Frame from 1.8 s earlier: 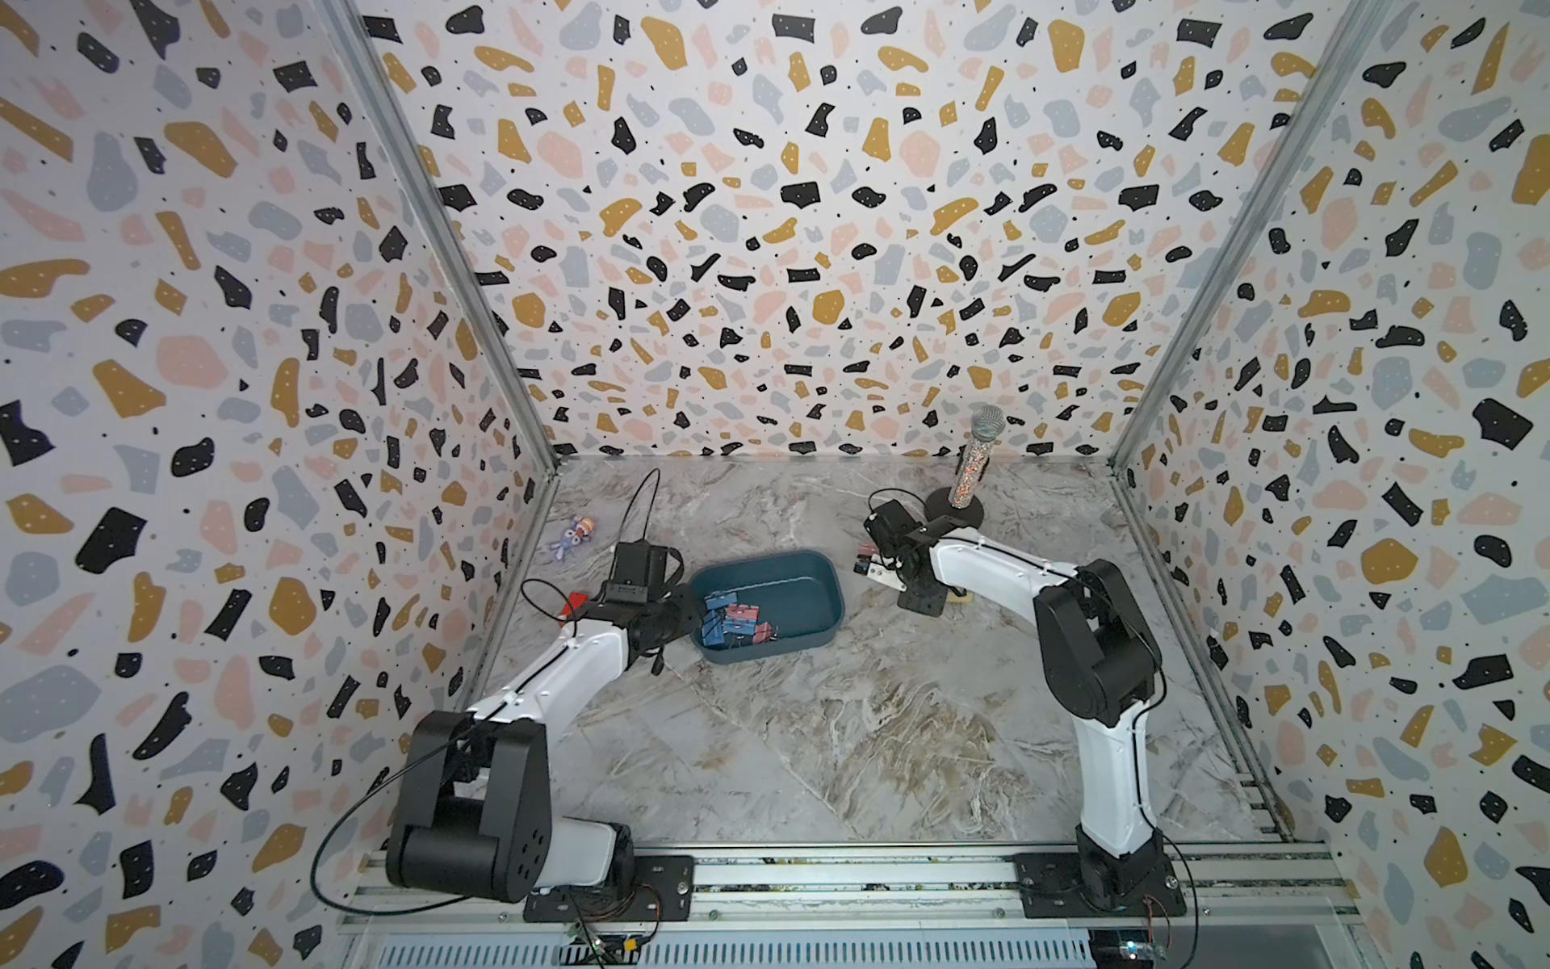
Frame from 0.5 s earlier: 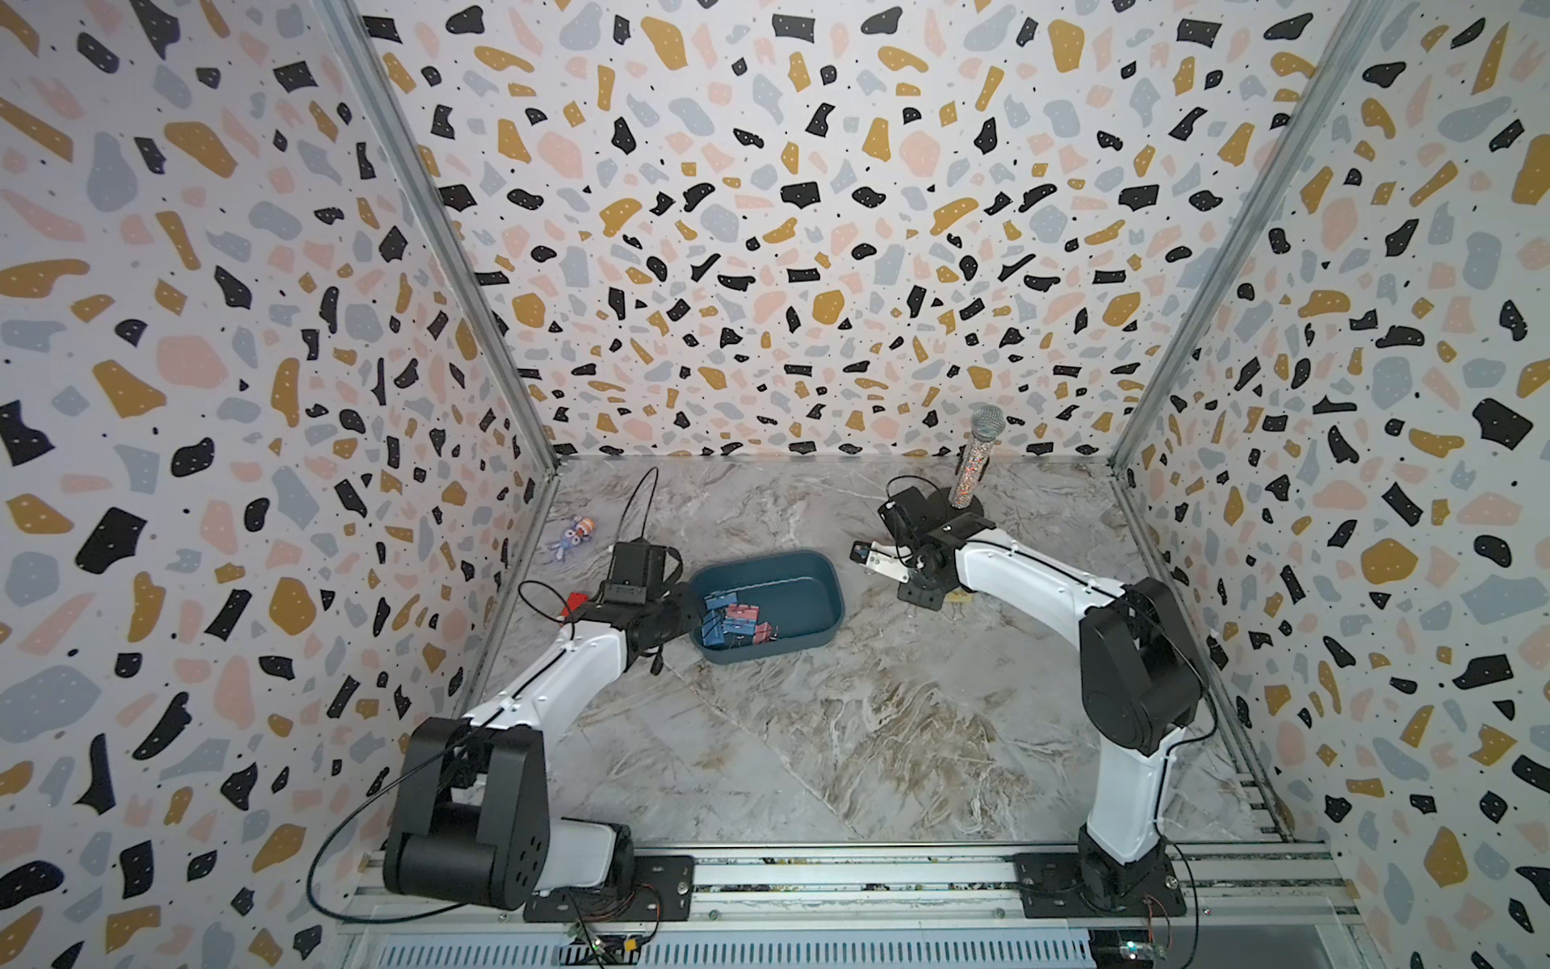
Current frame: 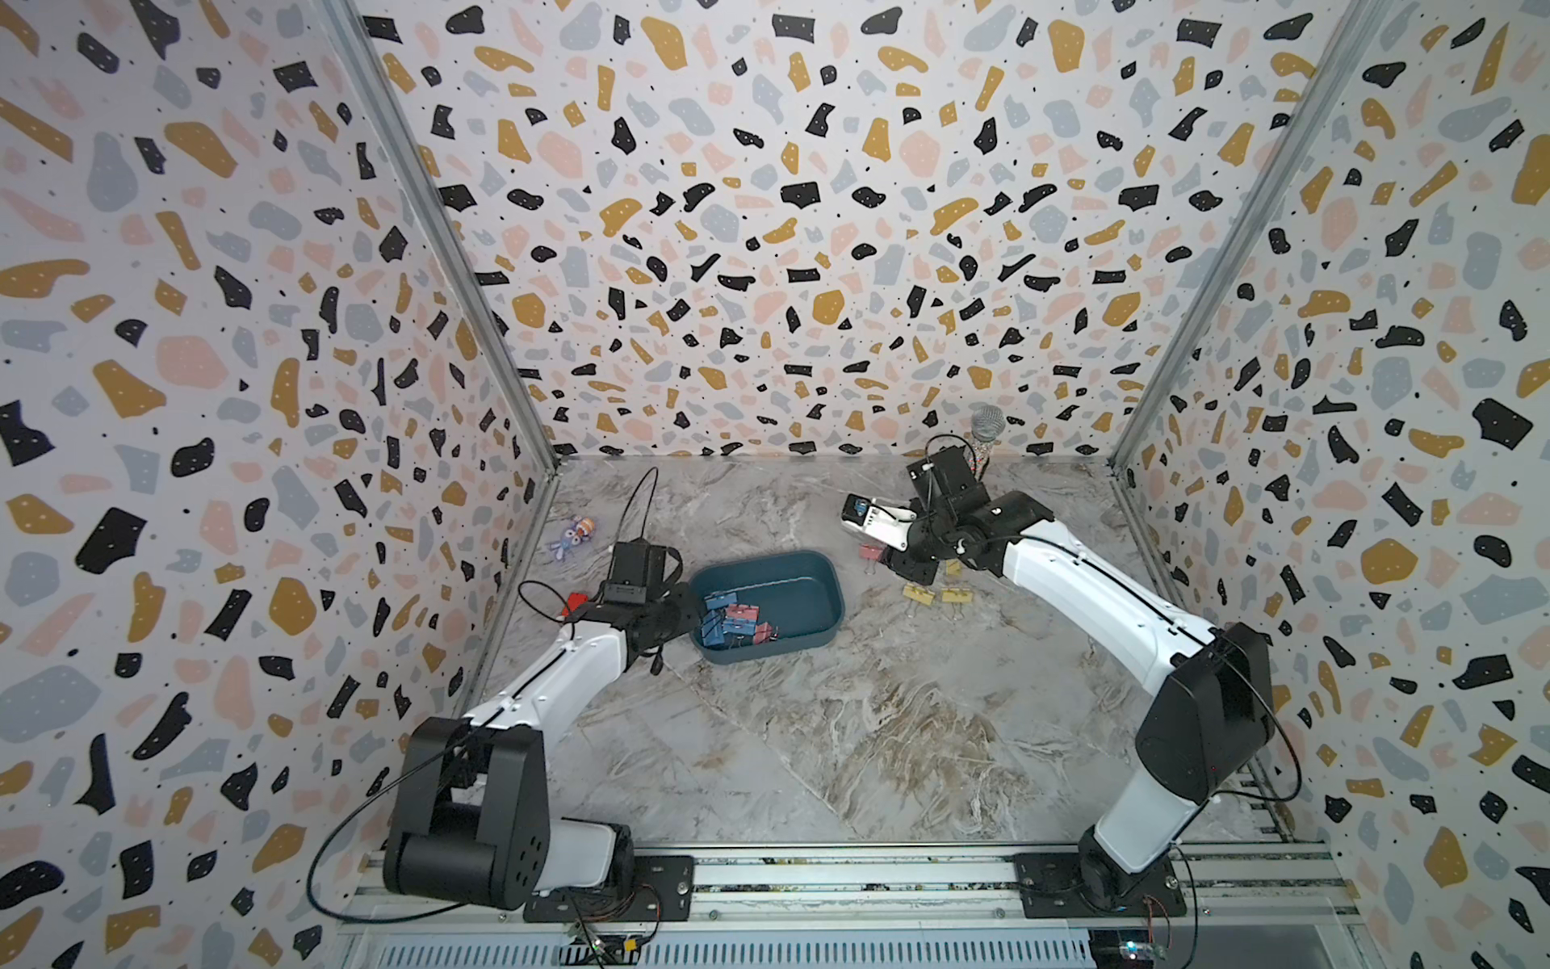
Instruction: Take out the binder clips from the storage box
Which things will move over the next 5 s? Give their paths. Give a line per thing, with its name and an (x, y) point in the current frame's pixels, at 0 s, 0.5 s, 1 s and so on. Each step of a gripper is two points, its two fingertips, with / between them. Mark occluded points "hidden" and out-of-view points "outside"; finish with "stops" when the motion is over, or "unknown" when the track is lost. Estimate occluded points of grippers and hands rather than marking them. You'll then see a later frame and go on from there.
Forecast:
robot's right gripper: (876, 561)/(885, 538) (804, 598)/(808, 581) (759, 607)/(762, 590) (738, 613)/(742, 595) (733, 615)/(737, 597) (734, 622)/(737, 606) (735, 616)/(737, 608) (732, 604)/(732, 601) (742, 596)/(742, 595) (756, 587)/(756, 586) (758, 595)/(759, 589)

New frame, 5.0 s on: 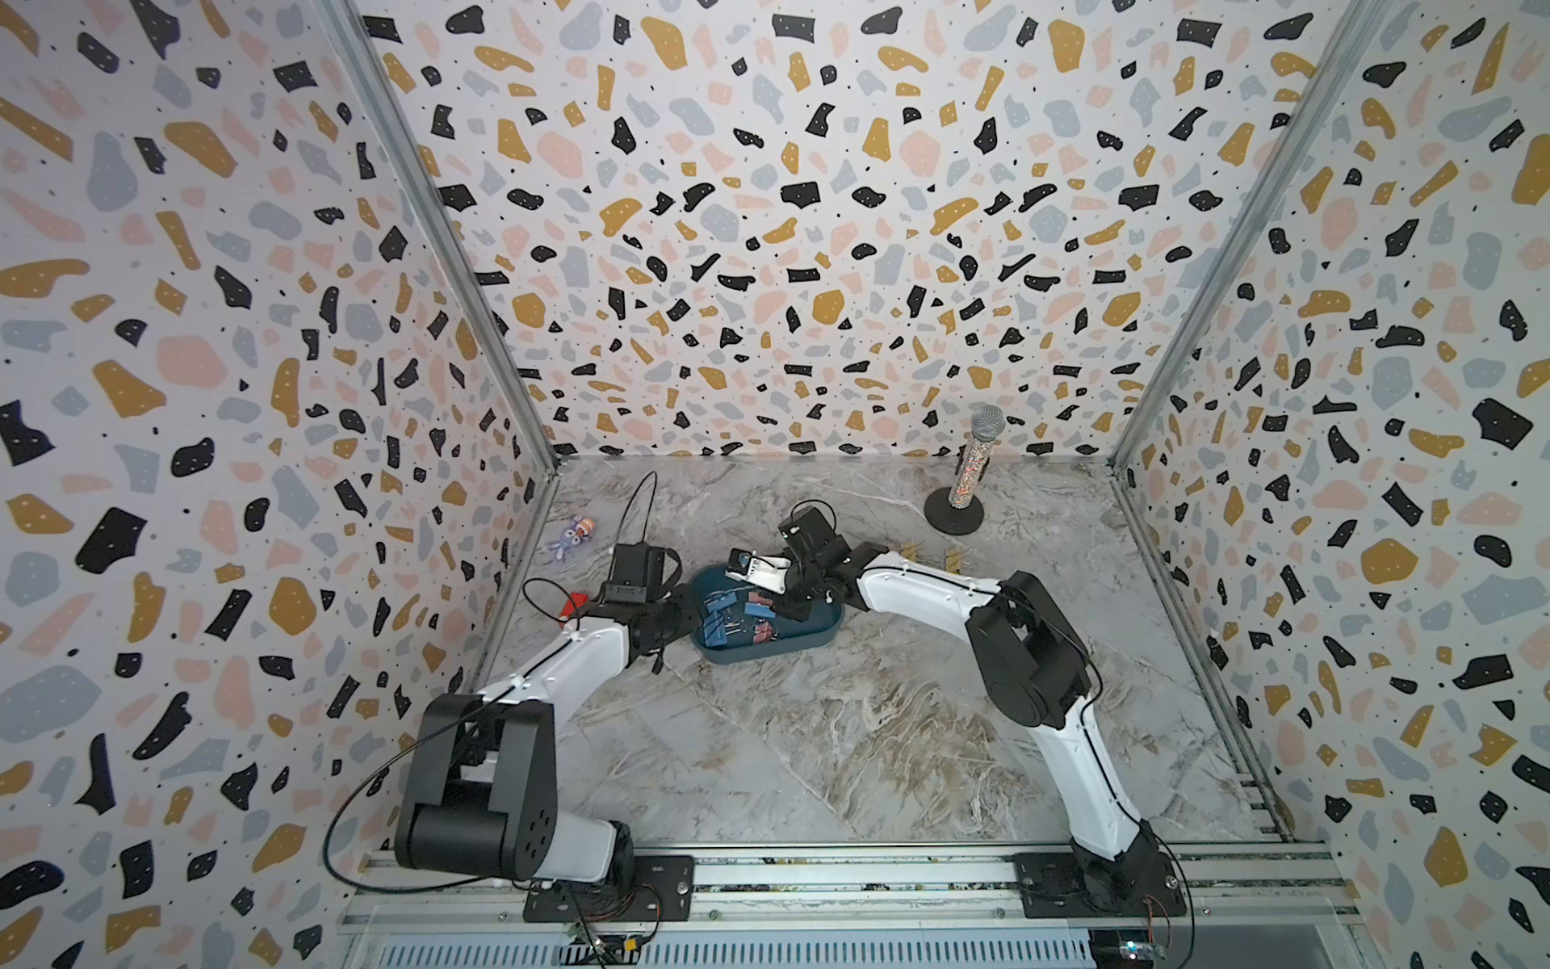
blue binder clip: (758, 608) (760, 608) (760, 608) (755, 606) (753, 606) (753, 607) (753, 608) (760, 600) (768, 591) (789, 585) (791, 599)
robot's right gripper: (758, 595)/(759, 589) (757, 598)/(761, 587) (757, 599)/(760, 588) (749, 608)/(752, 594) (748, 606)/(750, 592) (750, 607)/(752, 597) (750, 600)/(750, 599) (747, 594)/(748, 593) (758, 581)/(758, 581) (794, 567)/(794, 567) (786, 588)/(787, 588)

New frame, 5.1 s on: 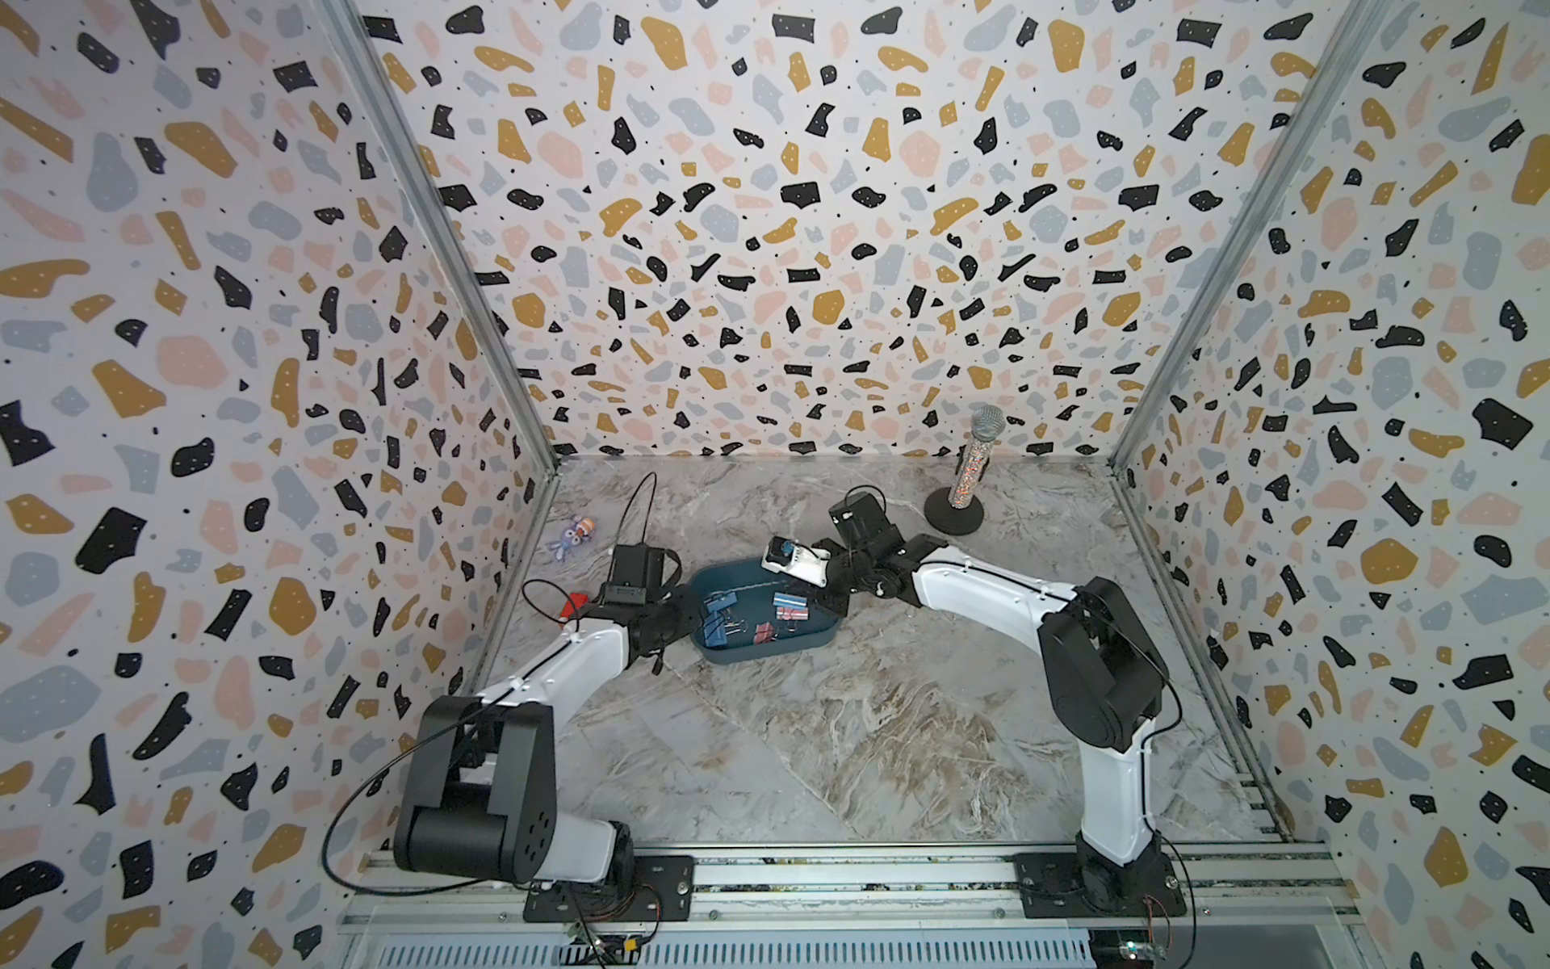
blue binder clip: (790, 603) (790, 623) (780, 607) (797, 595) (865, 569) (944, 537) (983, 561) (996, 571) stops
robot's right gripper: (786, 590)/(786, 589) (785, 610)/(785, 609) (774, 596)/(775, 596) (790, 575)/(790, 575) (870, 542)/(870, 541) (946, 526)/(946, 526) (987, 547)/(987, 547) (995, 553)/(996, 552) (1000, 559)/(1000, 559) stops

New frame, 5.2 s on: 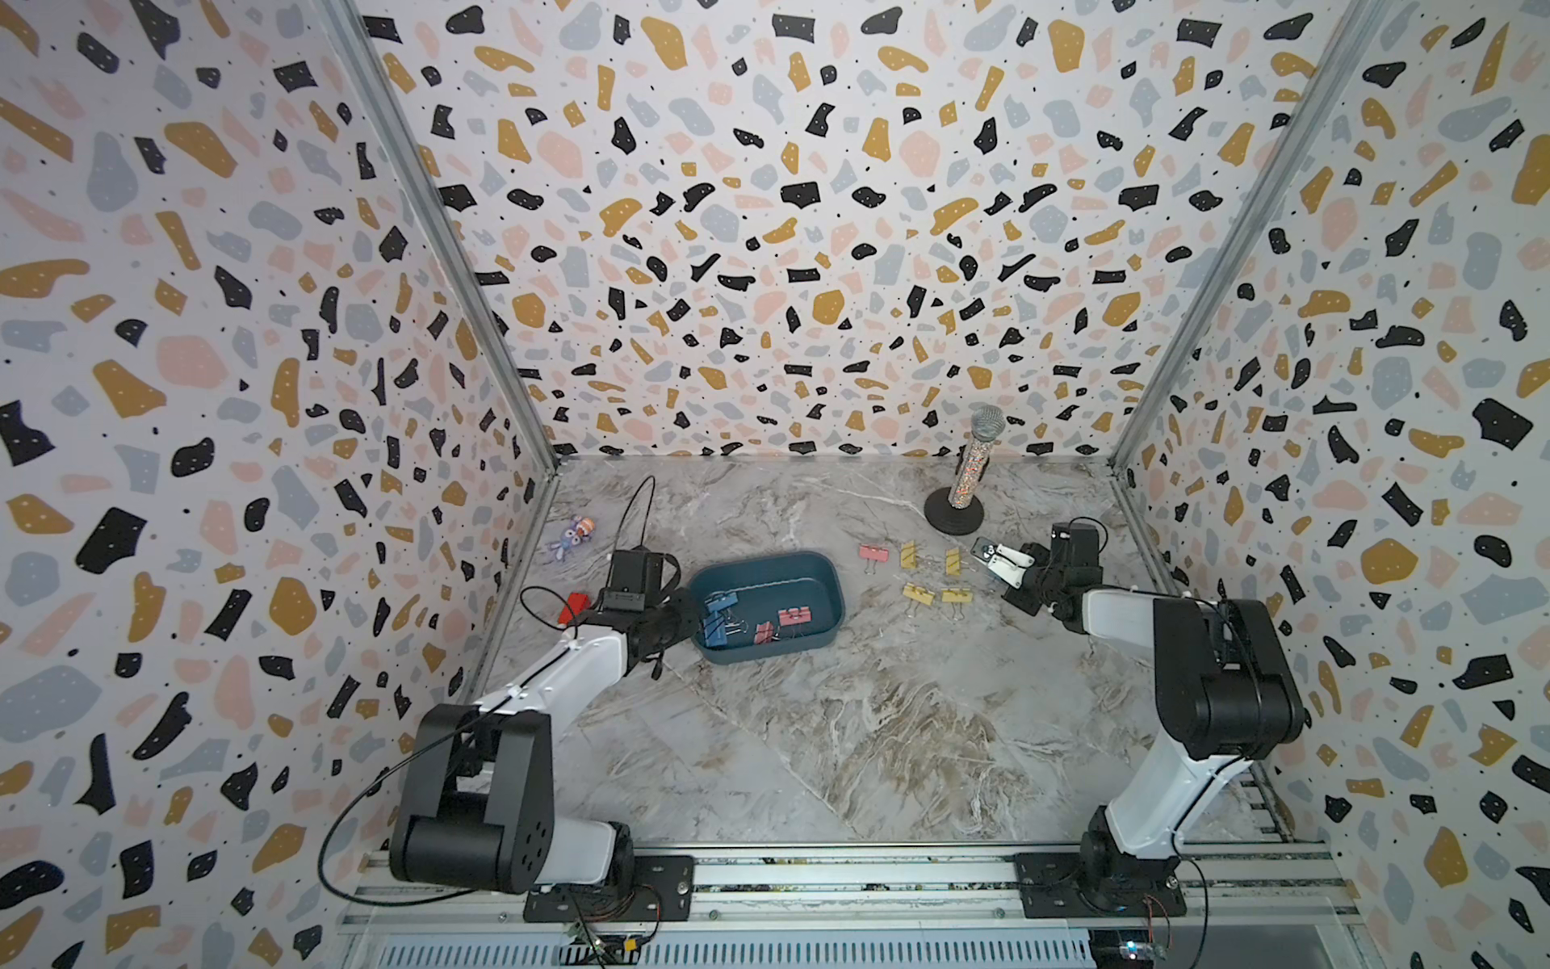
robot's right gripper: (998, 567)/(1000, 565) (990, 581)/(999, 566) (967, 537)/(978, 519) (852, 562)/(856, 541) (782, 613)/(780, 597) (758, 628)/(754, 616) (734, 628)/(729, 613) (730, 624)/(724, 608) (724, 617)/(720, 608) (723, 610)/(723, 609) (732, 606)/(732, 606)

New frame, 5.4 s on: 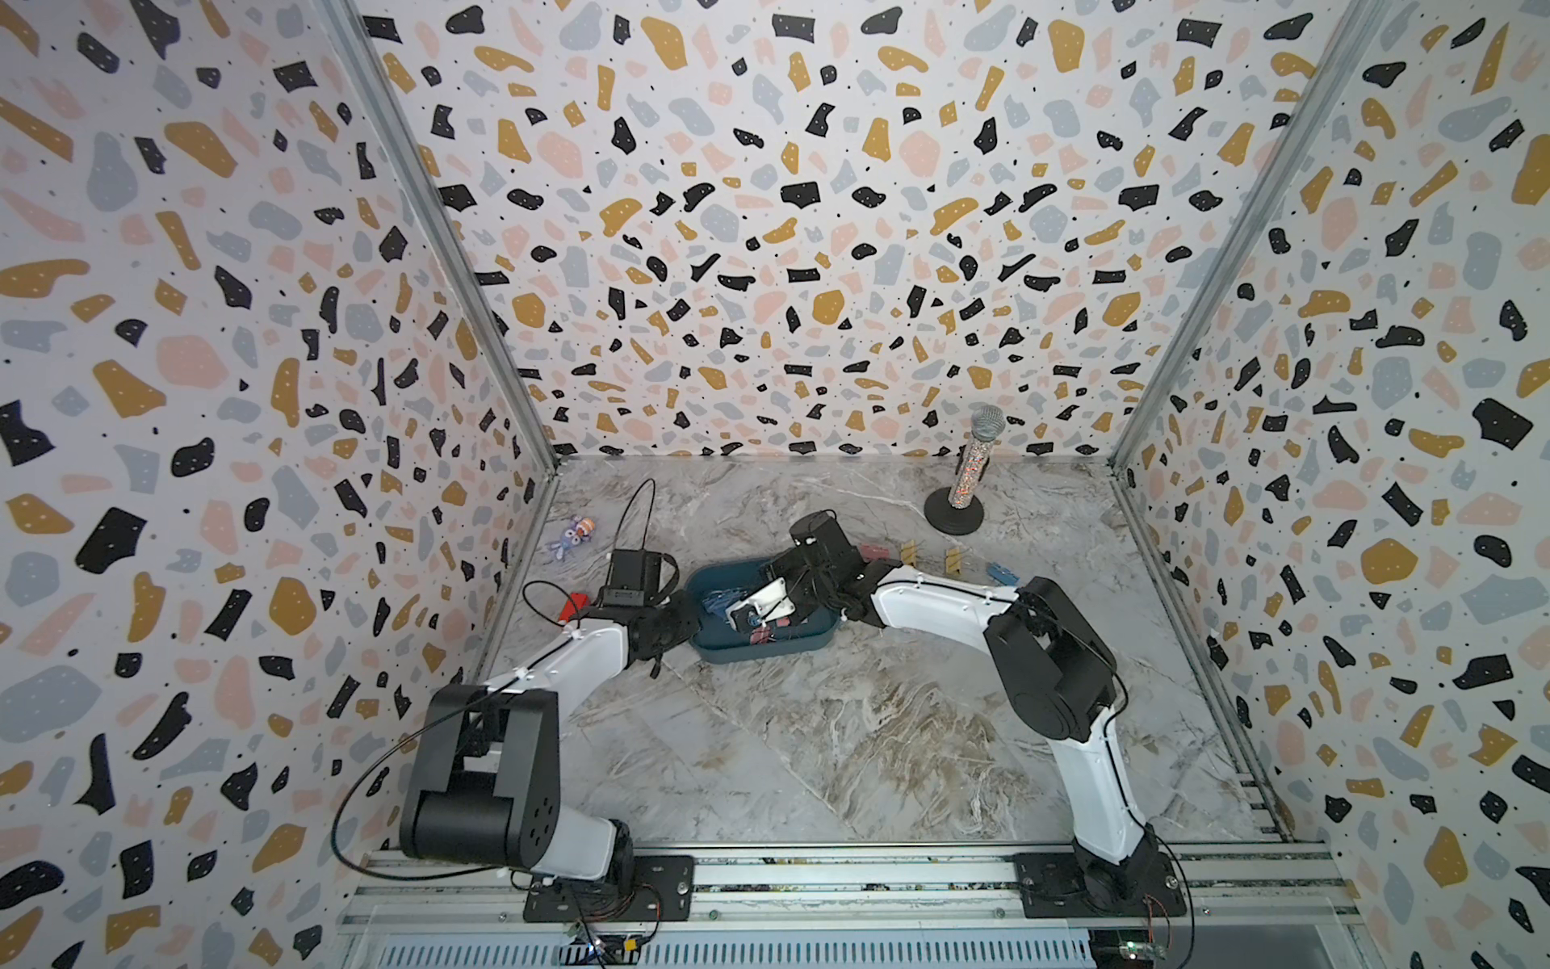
blue binder clip: (736, 606) (766, 588) (815, 568) hidden hidden hidden hidden hidden hidden hidden (993, 615)
robot's right gripper: (747, 590)/(747, 590) (767, 575)/(767, 575) (841, 563)/(841, 563) (956, 565)/(956, 564) (1016, 591)/(1016, 591) (1017, 604)/(1017, 603) (1014, 609)/(1014, 608) (1013, 610)/(1013, 609) (1010, 622)/(1014, 610) (1003, 592)/(1012, 574) (931, 582)/(939, 564)

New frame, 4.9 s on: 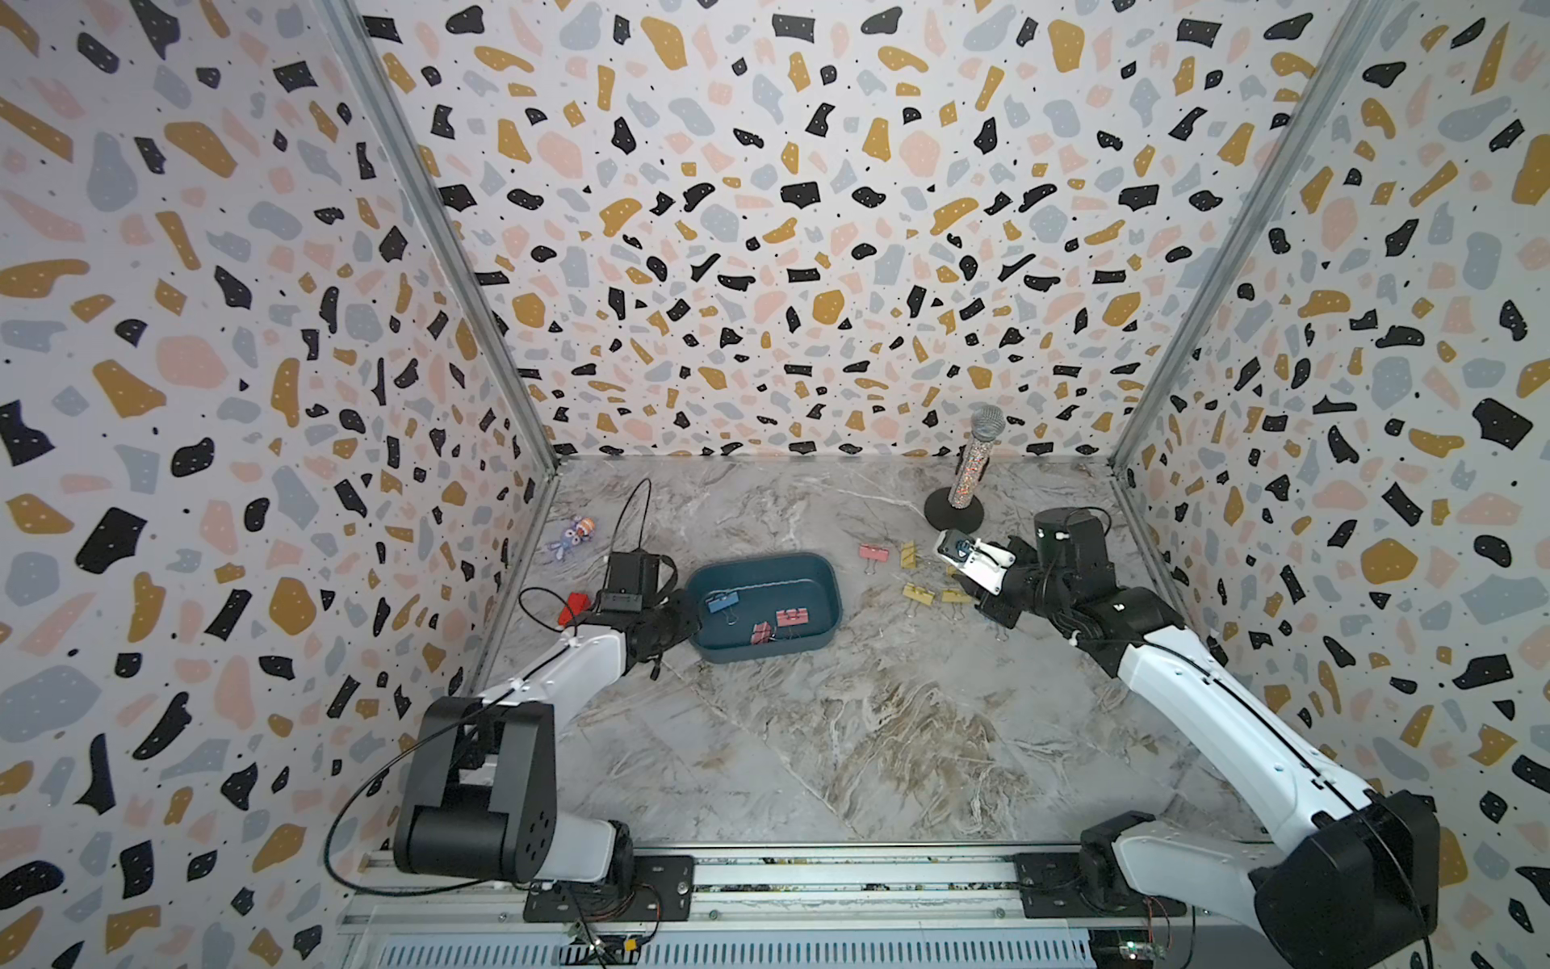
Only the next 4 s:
blue binder clip: (722, 598) (722, 598) (722, 598) (722, 598) (722, 598) (722, 598) (722, 598) (725, 596) (754, 578)
robot's right gripper: (951, 577)/(960, 559) (829, 583)/(831, 566) (762, 590)/(762, 578) (733, 606)/(732, 591) (725, 605)/(723, 591) (724, 608)/(722, 596) (716, 596)/(716, 596) (722, 596)/(722, 596) (751, 567)/(751, 567)

